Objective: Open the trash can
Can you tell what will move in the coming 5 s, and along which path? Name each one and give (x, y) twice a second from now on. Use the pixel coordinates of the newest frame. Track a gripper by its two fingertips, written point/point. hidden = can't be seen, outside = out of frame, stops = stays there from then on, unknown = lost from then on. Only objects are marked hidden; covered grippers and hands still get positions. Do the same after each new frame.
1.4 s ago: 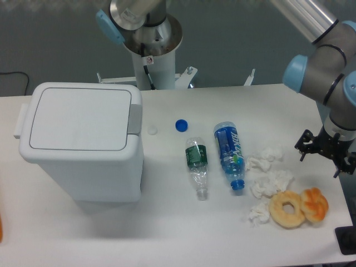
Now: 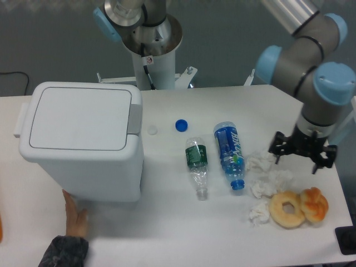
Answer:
white lidded trash can: (82, 140) (82, 139) (81, 139) (81, 139) (81, 139) (81, 139) (81, 139) (81, 139) (81, 138) (80, 135) (77, 132)
gripper: (315, 174)/(281, 165) (276, 170)/(240, 163) (230, 166)/(216, 163) (194, 153)/(194, 153) (168, 131)/(168, 131) (147, 121)/(147, 121) (141, 122)/(141, 122) (141, 124)/(140, 124) (141, 125)/(140, 125) (143, 125)/(140, 124) (192, 142)/(154, 129)

